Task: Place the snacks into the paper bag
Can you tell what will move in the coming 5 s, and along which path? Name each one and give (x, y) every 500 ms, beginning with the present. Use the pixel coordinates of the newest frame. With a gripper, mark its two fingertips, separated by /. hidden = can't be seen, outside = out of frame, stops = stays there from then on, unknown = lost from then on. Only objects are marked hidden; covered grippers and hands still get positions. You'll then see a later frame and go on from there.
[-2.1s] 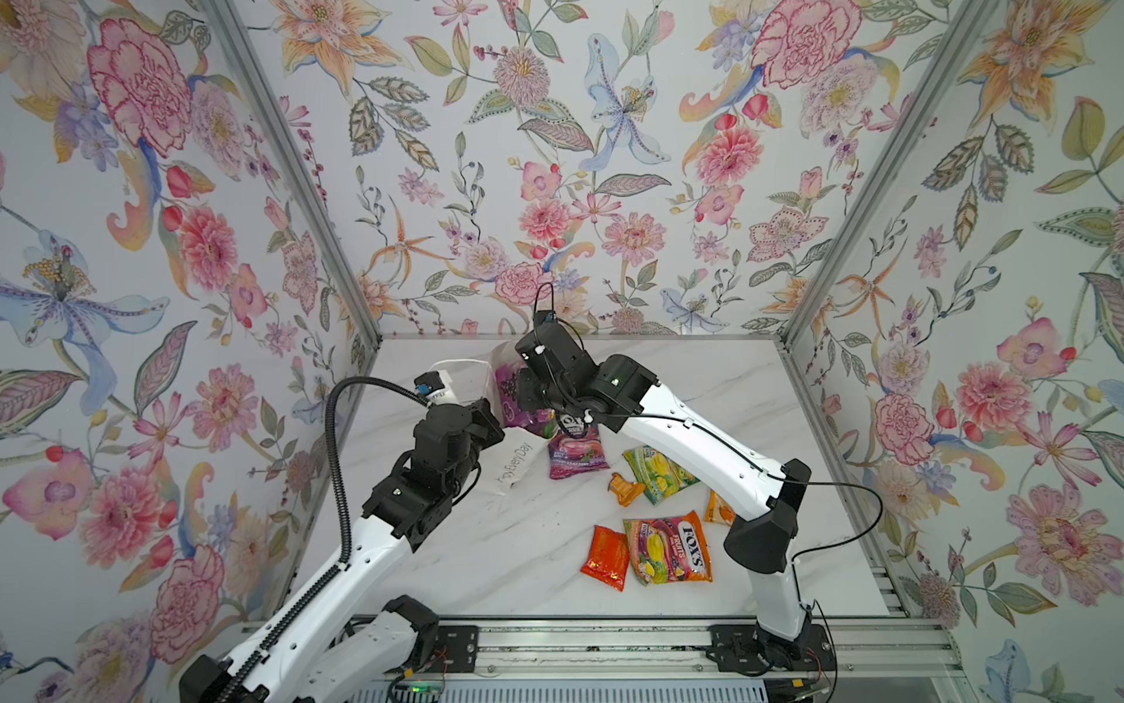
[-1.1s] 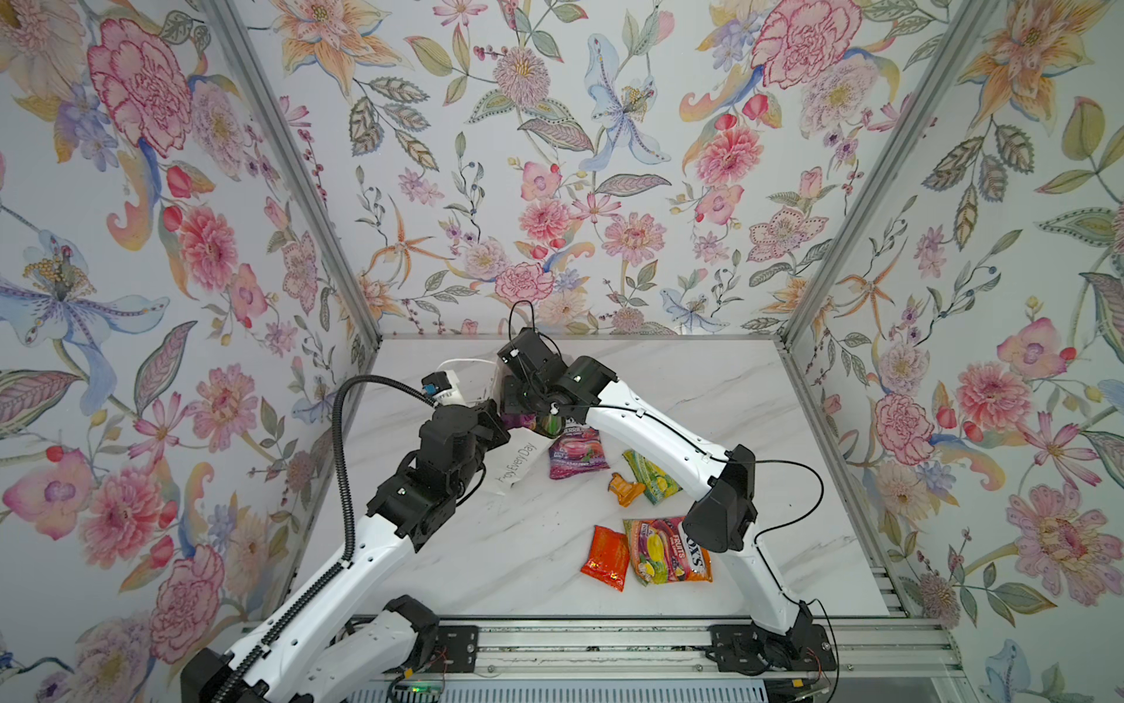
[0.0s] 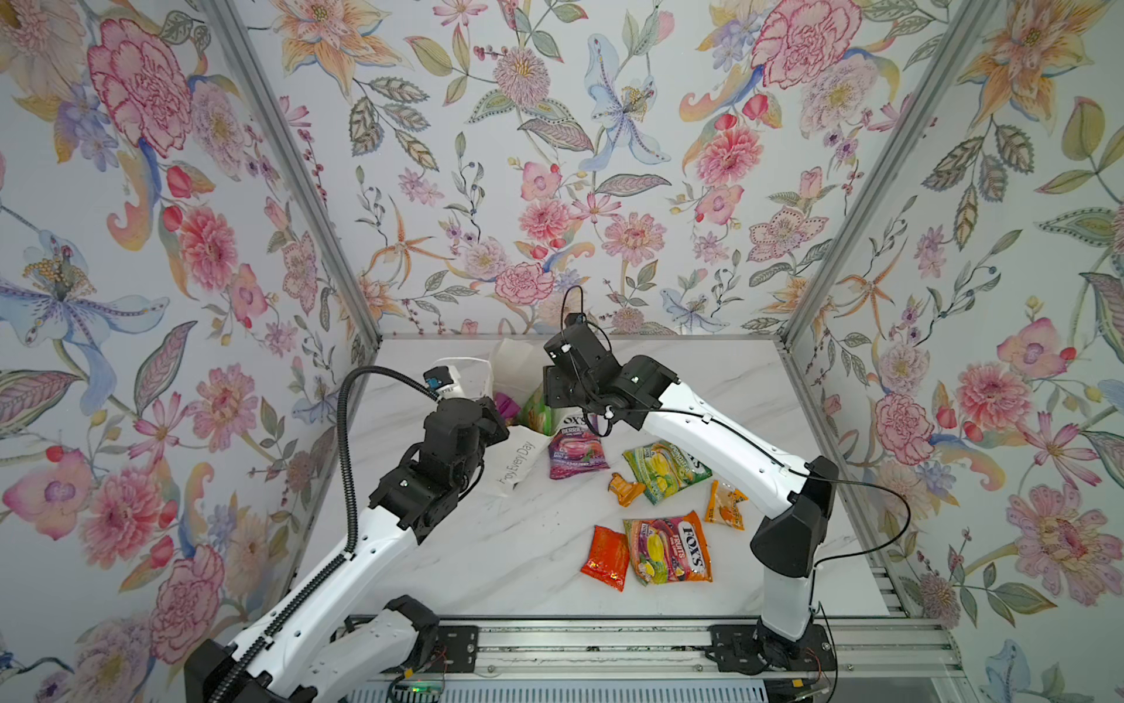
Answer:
robot's left gripper: (494, 401)/(494, 401) (489, 399)/(489, 399) (457, 385)/(474, 377) (433, 381)/(470, 365) (461, 382)/(471, 378) (470, 385)/(470, 385) stops
robot's right gripper: (547, 380)/(578, 378) (544, 399)/(565, 397) (538, 398)/(539, 397) (528, 397)/(529, 397) (527, 396)/(528, 396) (524, 380)/(524, 380) (530, 388)/(542, 385) (515, 377)/(560, 362) (545, 391)/(591, 371) (687, 439)/(729, 444) (683, 443)/(716, 453)

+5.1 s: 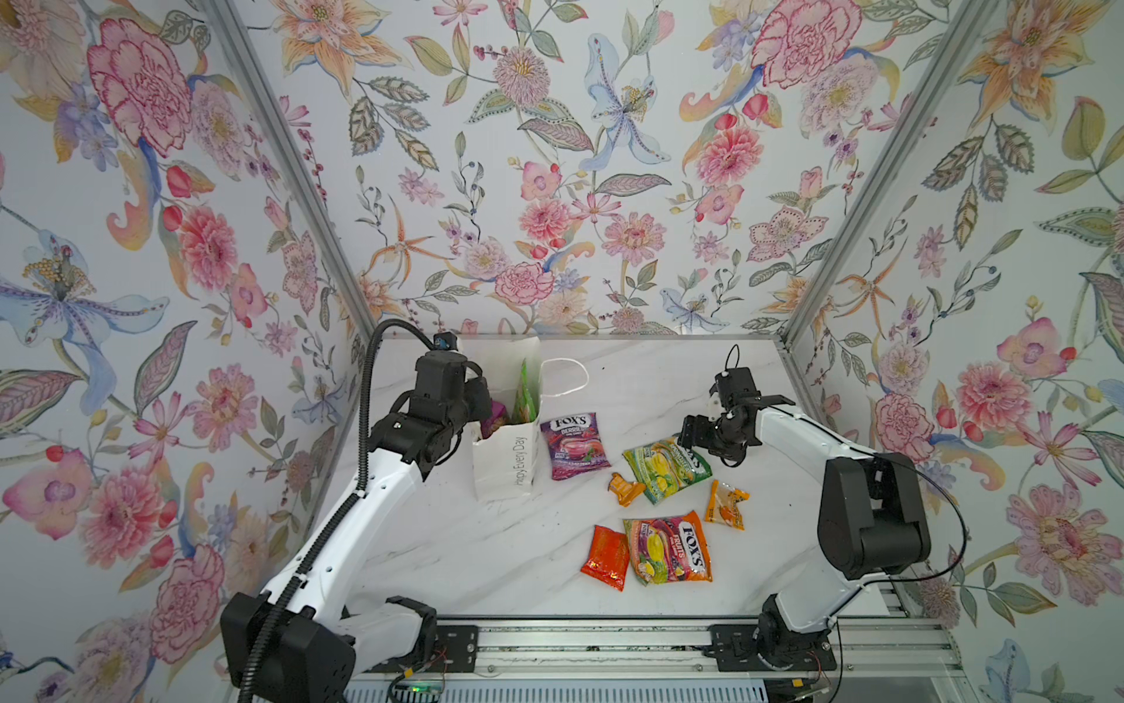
white paper bag: (502, 422) (502, 422) (502, 422) (502, 422) (502, 422) (504, 422) (513, 422) (526, 424) (529, 424) stops
green snack pouch: (525, 399) (525, 399) (525, 399) (525, 399) (525, 399) (527, 398) (536, 397) (548, 396) (555, 402) (561, 407) (563, 408)
yellow-green candy bag: (666, 467) (669, 465) (674, 463) (686, 454) (691, 424) (666, 367) (615, 331) (561, 332) (544, 377) (545, 393) (543, 404)
robot's left gripper: (478, 388)/(478, 388) (478, 387)/(478, 387) (477, 386)/(477, 386) (477, 387)/(477, 387) (476, 387)/(476, 387) (475, 387)/(475, 387) (492, 383)/(492, 383) (504, 380)/(504, 380) stops
robot's right gripper: (679, 443)/(712, 451) (672, 449)/(698, 455) (684, 457)/(687, 458) (701, 453)/(703, 455) (705, 406)/(707, 407) (685, 348)/(687, 349) (626, 308)/(629, 309) (568, 312)/(570, 313) (547, 360)/(550, 360) (535, 375)/(537, 375) (520, 384)/(523, 384)

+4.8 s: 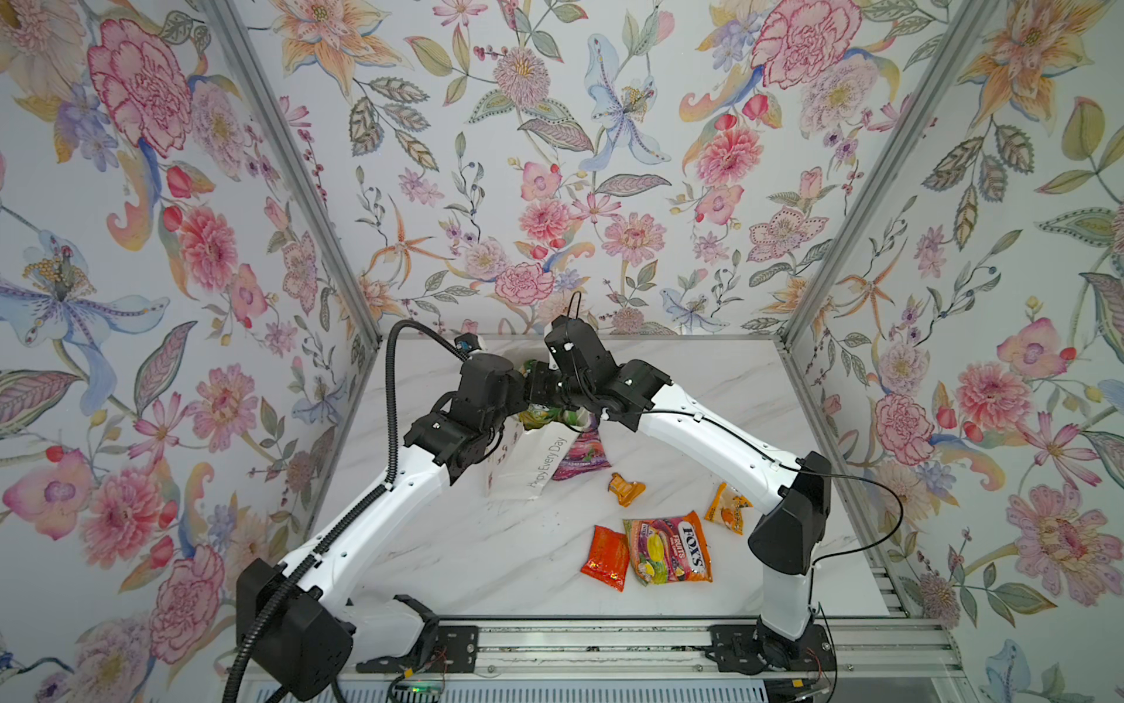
white paper bag: (534, 425) (537, 425) (536, 425) (531, 426) (526, 426) (522, 427) (507, 427) (498, 427) (491, 427) stops
green snack pouch: (562, 408) (565, 409) (564, 408) (560, 405) (557, 402) (553, 399) (536, 399) (526, 398) (518, 398) stops
yellow-green candy bag: (543, 402) (544, 406) (543, 408) (538, 409) (533, 410) (529, 411) (510, 417) (500, 418) (493, 418) stops
purple Fox's candy bag: (574, 445) (574, 445) (574, 445) (574, 445) (574, 445) (574, 445) (574, 445) (568, 450) (560, 456) stops
robot's left gripper: (512, 381)/(512, 381) (512, 381)/(512, 381) (514, 383)/(514, 383) (513, 385)/(513, 385) (511, 385)/(511, 385) (492, 389)/(492, 389) (470, 400)/(470, 400) (460, 404)/(460, 404) (458, 403)/(458, 403) stops
robot's right gripper: (523, 384)/(526, 384) (525, 380)/(528, 380) (520, 385)/(522, 386) (512, 384)/(520, 387) (513, 374)/(538, 379) (566, 361)/(594, 360) (632, 412)/(660, 414) (586, 436)/(614, 436) (561, 464)/(586, 461) (553, 468)/(583, 462) (572, 432)/(597, 427)

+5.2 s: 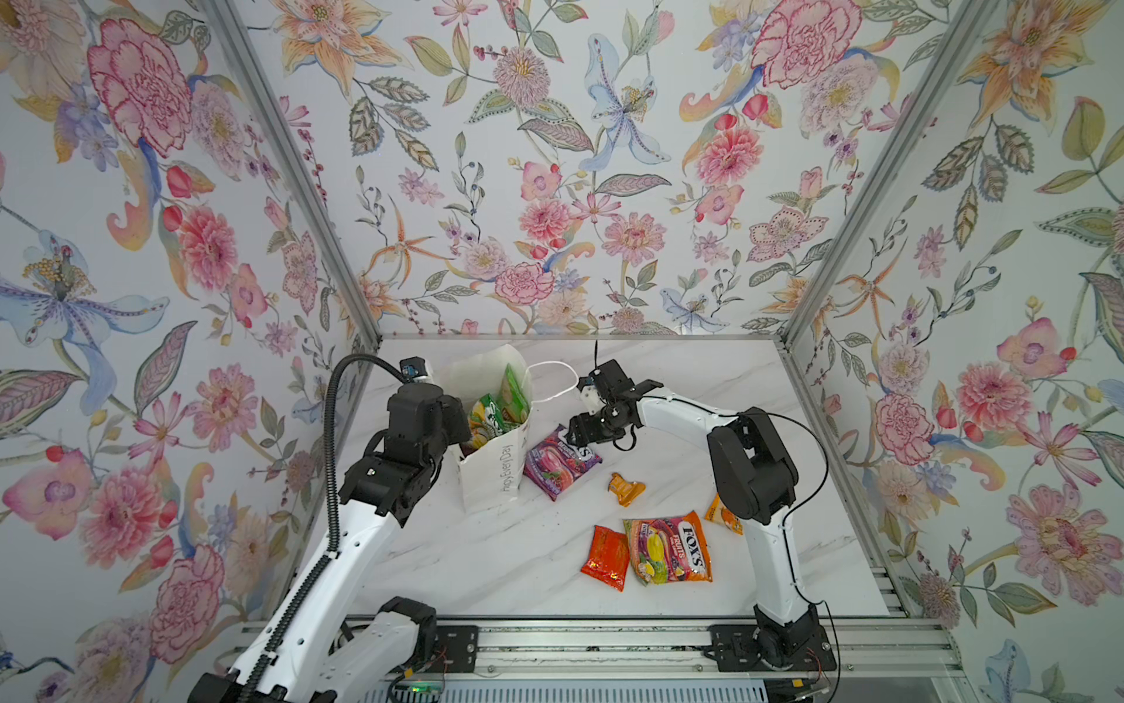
white paper bag: (488, 427) (488, 427) (489, 427) (491, 427) (499, 426) (506, 428) (509, 429) (512, 430) stops
green snack pouch: (513, 397) (513, 397) (513, 397) (516, 397) (525, 399) (538, 404) (544, 408) (549, 414) stops
yellow-green candy bag: (488, 418) (488, 418) (489, 418) (491, 416) (499, 416) (509, 419) (514, 424) (519, 429) (527, 435) stops
purple Fox's candy bag: (560, 460) (566, 468) (576, 472) (602, 453) (633, 398) (626, 350) (566, 364) (526, 397) (517, 408) stops
robot's left gripper: (451, 404)/(451, 404) (451, 404)/(451, 404) (452, 404)/(452, 404) (459, 401)/(459, 401) (471, 394)/(471, 394) (480, 392)/(480, 392) (485, 392)/(485, 392) (490, 393)/(490, 393) stops
robot's right gripper: (568, 442)/(591, 437) (570, 454)/(577, 453) (594, 470)/(594, 470) (613, 444)/(613, 444) (643, 393)/(644, 394) (650, 337)/(650, 337) (574, 358)/(575, 358) (528, 386)/(529, 386) (508, 395)/(509, 395) (496, 401)/(496, 402) (491, 402)/(509, 402)

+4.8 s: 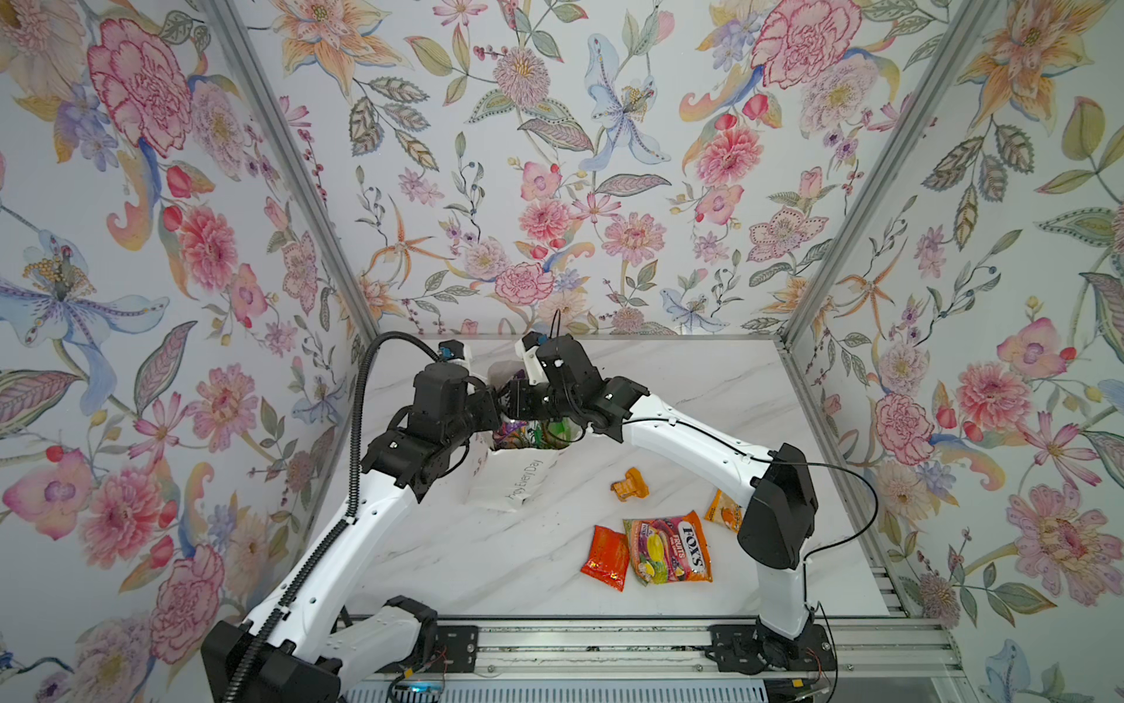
orange Fox's candy bag: (667, 548) (667, 548) (667, 548) (667, 548) (667, 548) (663, 545) (636, 525) (636, 525) (630, 524) (634, 517) (639, 510)
robot's right gripper: (491, 401)/(503, 402) (497, 391)/(529, 387) (571, 393)/(608, 385) (643, 459)/(680, 458) (664, 547)/(702, 552) (662, 568)/(707, 572) (629, 535)/(671, 540) (648, 518)/(682, 527) (638, 527)/(654, 533) (648, 520)/(653, 523) (657, 512)/(657, 512)

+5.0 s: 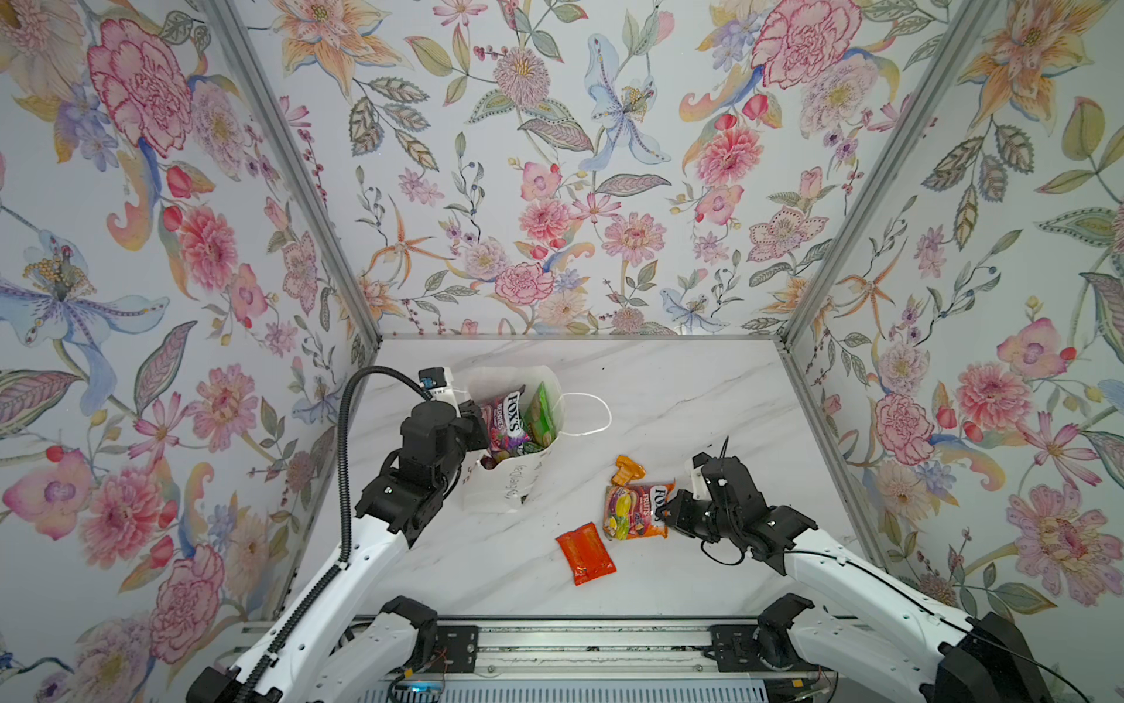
orange Fox's candy bag: (639, 510) (660, 485) (666, 418) (627, 388) (565, 376) (522, 402) (515, 409) stops
robot's right gripper: (657, 512)/(657, 512) (666, 478)/(666, 479) (674, 416)/(674, 416) (640, 359)/(640, 359) (565, 370)/(566, 370) (516, 395)/(517, 395) (502, 407)/(503, 407) (496, 418)/(501, 415) (498, 420)/(521, 409) (546, 384)/(581, 375) (554, 411)/(580, 406)

